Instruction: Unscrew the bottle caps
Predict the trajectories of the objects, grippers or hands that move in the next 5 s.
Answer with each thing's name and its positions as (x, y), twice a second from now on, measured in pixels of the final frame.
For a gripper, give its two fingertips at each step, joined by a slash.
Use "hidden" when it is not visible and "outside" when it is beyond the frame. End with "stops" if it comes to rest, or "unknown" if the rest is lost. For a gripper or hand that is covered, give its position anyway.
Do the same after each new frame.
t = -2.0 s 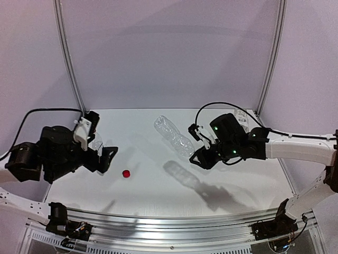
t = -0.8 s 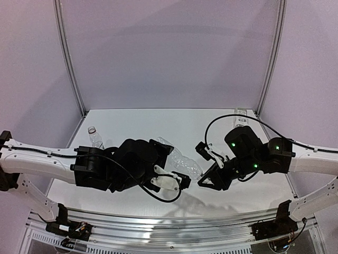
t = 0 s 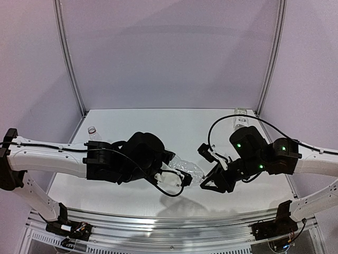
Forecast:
clear unlabeled plastic bottle: (180, 166) (185, 164) (177, 158) (177, 155) (181, 154) (187, 155) (188, 154) (174, 162) (159, 178) (157, 185) (157, 184)
white and blue bottle cap: (208, 181) (213, 167) (198, 144) (189, 125) (188, 117) (194, 120) (194, 119) (171, 129) (146, 149) (140, 158) (139, 158)
left gripper: (175, 154)/(168, 168) (173, 154)/(169, 174) (172, 171)/(167, 166) (177, 174)/(174, 164) (183, 173)/(182, 164) (189, 175)/(186, 163) (185, 181)/(180, 160) (161, 179)/(156, 150) (143, 166)/(138, 142) (147, 163)/(142, 145) (151, 164)/(148, 151)
right gripper: (200, 185)/(206, 177) (210, 176)/(220, 158) (212, 172)/(218, 153) (195, 175)/(200, 153) (186, 174)/(190, 151) (188, 167)/(190, 150) (185, 162)/(187, 150) (171, 169)/(174, 157) (157, 184)/(159, 172) (154, 191)/(155, 179) (153, 193)/(155, 176)

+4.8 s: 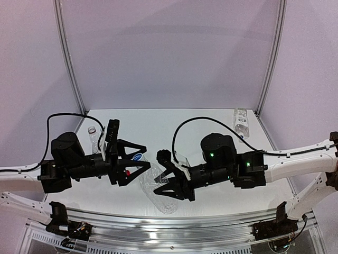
clear unlabeled plastic bottle: (156, 185) (157, 183) (151, 177) (149, 173) (147, 170) (148, 169) (148, 171) (145, 177) (146, 176) (150, 165) (159, 154)
white and blue bottle cap: (139, 159) (140, 157) (129, 151) (124, 149) (122, 146) (122, 145) (122, 149) (117, 156) (118, 154) (125, 142) (137, 126)
left gripper: (151, 165)/(146, 149) (151, 162)/(149, 153) (139, 155)/(138, 147) (135, 153)/(133, 145) (131, 150)/(129, 141) (127, 155)/(122, 136) (114, 158)/(112, 138) (117, 161)/(118, 144) (124, 155)/(123, 146) (131, 140)/(129, 135) (142, 127)/(138, 125)
right gripper: (154, 192)/(155, 180) (153, 194)/(156, 173) (151, 193)/(156, 168) (149, 190)/(153, 171) (149, 190)/(153, 173) (150, 187)/(153, 173) (151, 190)/(154, 176) (149, 196)/(151, 182) (149, 194)/(151, 180) (152, 183)/(156, 171) (158, 172)/(165, 160)

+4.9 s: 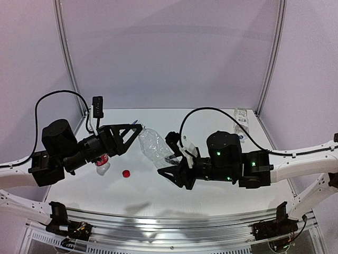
clear unlabeled plastic bottle: (158, 152) (160, 157) (162, 162) (163, 163) (167, 155) (171, 150) (168, 153) (166, 160) (163, 166) (164, 160) (168, 150)
white and blue bottle cap: (137, 125) (137, 129) (137, 132) (138, 132) (147, 125) (152, 120) (148, 122) (144, 128) (140, 135) (142, 130) (149, 122)
left gripper: (142, 127)/(138, 125) (141, 129)/(139, 123) (140, 131)/(140, 121) (141, 130)/(141, 120) (151, 121)/(149, 116) (146, 114)/(140, 111) (134, 119)/(128, 112) (138, 127)/(135, 117) (142, 135)/(141, 122) (148, 126)/(146, 119) (157, 116)/(153, 114)
right gripper: (157, 170)/(165, 159) (160, 177)/(165, 165) (163, 184)/(165, 170) (164, 186)/(165, 172) (166, 175)/(171, 163) (168, 168)/(175, 158) (167, 174)/(173, 162) (166, 181)/(169, 168) (165, 188)/(166, 175) (164, 181)/(169, 169) (166, 168)/(175, 159)

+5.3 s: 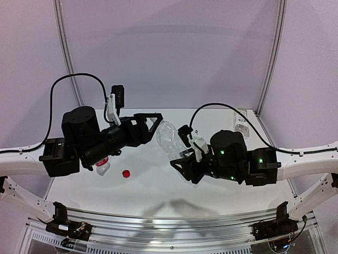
clear unlabeled plastic bottle: (173, 146) (172, 147) (164, 166) (163, 165) (166, 155) (171, 147) (172, 150) (169, 160) (167, 165) (169, 156) (173, 148)
white and blue bottle cap: (156, 119) (153, 115) (139, 134) (139, 134) (145, 127) (153, 121) (151, 120) (146, 126) (142, 132) (147, 125) (154, 116)
left gripper: (163, 116)/(158, 114) (129, 119)/(120, 111) (139, 139)/(138, 122) (147, 132)/(145, 122) (155, 120)/(151, 117) (154, 116)/(150, 114) (139, 123)/(136, 114) (140, 135)/(137, 117) (150, 132)/(147, 119) (158, 119)/(154, 114) (162, 114)/(153, 111)
right gripper: (170, 162)/(180, 154) (169, 168)/(175, 157) (165, 188)/(166, 175) (164, 186)/(166, 174) (165, 174)/(171, 163) (169, 165)/(178, 155) (170, 171)/(176, 160) (169, 183)/(170, 170) (167, 186)/(169, 174) (168, 177)/(172, 165) (170, 167)/(177, 157)

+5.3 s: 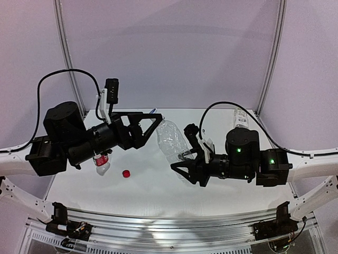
clear unlabeled plastic bottle: (174, 146) (170, 156) (167, 164) (165, 167) (167, 160) (176, 149) (183, 140) (190, 134) (193, 131) stops
white and blue bottle cap: (156, 114) (148, 122) (143, 130) (140, 133) (143, 128) (149, 121) (142, 117) hidden hidden hidden hidden
left gripper: (162, 116)/(143, 113) (139, 129)/(133, 114) (142, 135)/(140, 120) (148, 134)/(146, 122) (153, 124)/(150, 118) (159, 115)/(155, 113) (152, 113)/(148, 111) (148, 136)/(143, 135) (145, 154)/(140, 153) (145, 165)/(138, 165) (146, 169)/(135, 169)
right gripper: (171, 166)/(178, 156) (168, 177)/(172, 166) (167, 186)/(168, 174) (166, 188)/(167, 176) (167, 180)/(171, 169) (174, 167)/(182, 158) (178, 158)/(188, 150) (184, 152)/(195, 145) (187, 149)/(199, 143) stops

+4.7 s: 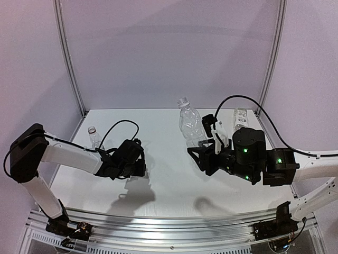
clear unlabeled plastic bottle: (193, 131) (193, 131) (191, 132) (186, 138) (180, 143) (179, 145) (179, 145) (179, 145) (167, 136) (155, 132) (146, 140)
left gripper: (145, 169)/(137, 168) (147, 166)/(135, 165) (150, 154)/(132, 150) (149, 141)/(133, 131) (153, 126)/(143, 115) (171, 119)/(160, 109) (174, 116)/(163, 108) (172, 115)/(164, 109) (161, 108)/(154, 104) (152, 107)/(145, 104) (149, 119)/(140, 118)
right gripper: (187, 149)/(199, 143) (187, 149)/(198, 143) (185, 150)/(196, 144) (180, 157)/(189, 148) (175, 163)/(182, 152) (174, 165)/(180, 155) (174, 165)/(180, 155) (173, 165)/(180, 155) (173, 164)/(186, 150) (174, 163)/(191, 145) (176, 161)/(193, 143)

